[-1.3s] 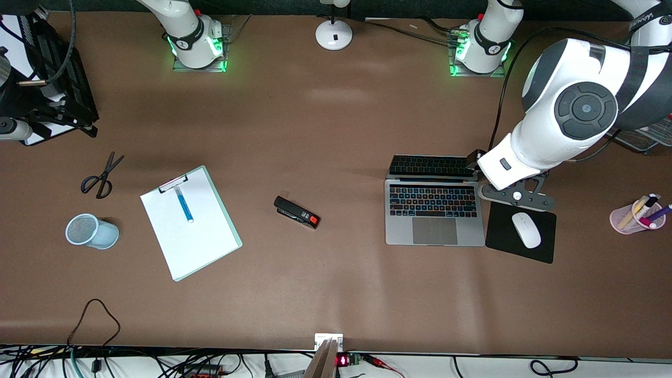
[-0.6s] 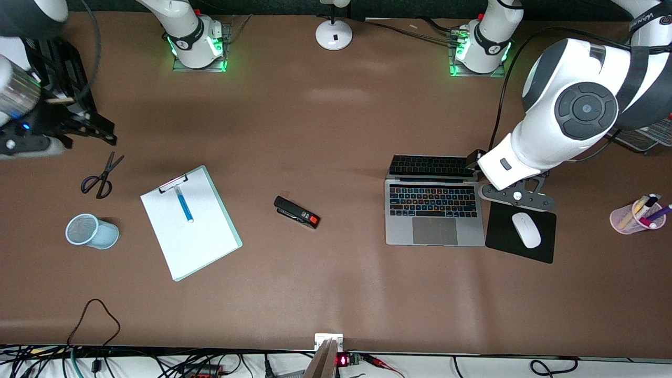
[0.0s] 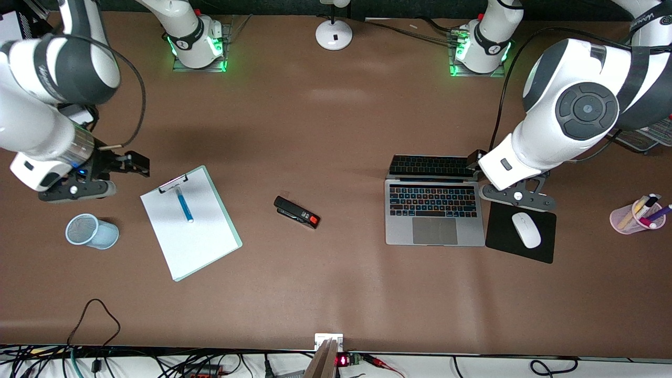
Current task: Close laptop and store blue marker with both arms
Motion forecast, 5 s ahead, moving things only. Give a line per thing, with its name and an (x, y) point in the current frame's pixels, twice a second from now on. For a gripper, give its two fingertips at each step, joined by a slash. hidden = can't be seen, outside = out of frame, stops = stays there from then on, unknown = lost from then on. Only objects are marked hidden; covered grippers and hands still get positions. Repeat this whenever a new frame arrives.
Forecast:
blue marker: (184, 204) (184, 204) (184, 204) (184, 204) (184, 204) (184, 204) hidden (141, 207) (104, 218) (67, 233) (64, 235)
robot's left gripper: (476, 171)/(515, 179) (483, 173)/(522, 180) (494, 175)/(530, 181) (501, 175)/(507, 176) (504, 170)/(504, 170) (482, 140)/(482, 140) (457, 137)/(457, 137) (448, 148)/(448, 148) (445, 168)/(445, 168) (444, 194)/(444, 194) (441, 217)/(442, 217)
robot's right gripper: (109, 179)/(145, 174) (131, 203)/(164, 192) (149, 218)/(177, 204) (166, 218)/(182, 209) (176, 219)/(187, 213) (181, 221)/(189, 217) (185, 222)/(190, 219) (166, 229)/(171, 226) (116, 234)/(122, 230) (76, 244)/(81, 238) (71, 240)/(75, 233)

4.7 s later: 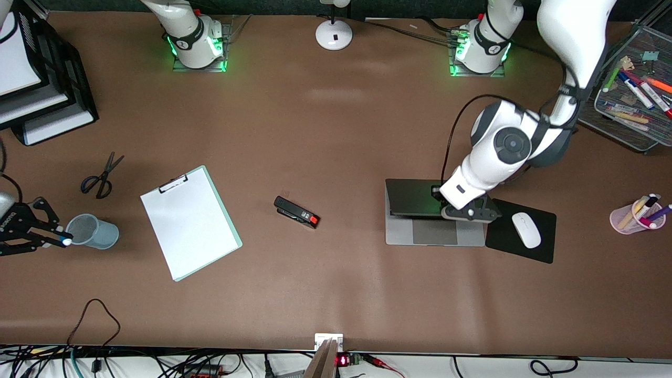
blue marker: (59, 238) (66, 233) (77, 230) (87, 231) stops
robot's left gripper: (443, 202)/(443, 202) (439, 220)/(439, 220) (436, 223)/(436, 223) (439, 226)/(439, 226) (472, 215)/(473, 215) (503, 176)/(517, 177) (514, 144)/(557, 150) (539, 121)/(583, 125) (543, 132)/(585, 134) (551, 133)/(594, 135) (549, 136)/(592, 137)
robot's right gripper: (67, 244)/(72, 238) (73, 239)/(77, 232) (85, 233)/(88, 227) (80, 236)/(89, 216) (61, 233)/(76, 203) (51, 212)/(77, 187) (62, 182)/(97, 171) (72, 168)/(112, 163) (60, 143)/(100, 141) (46, 138)/(89, 139) (45, 140)/(88, 140)

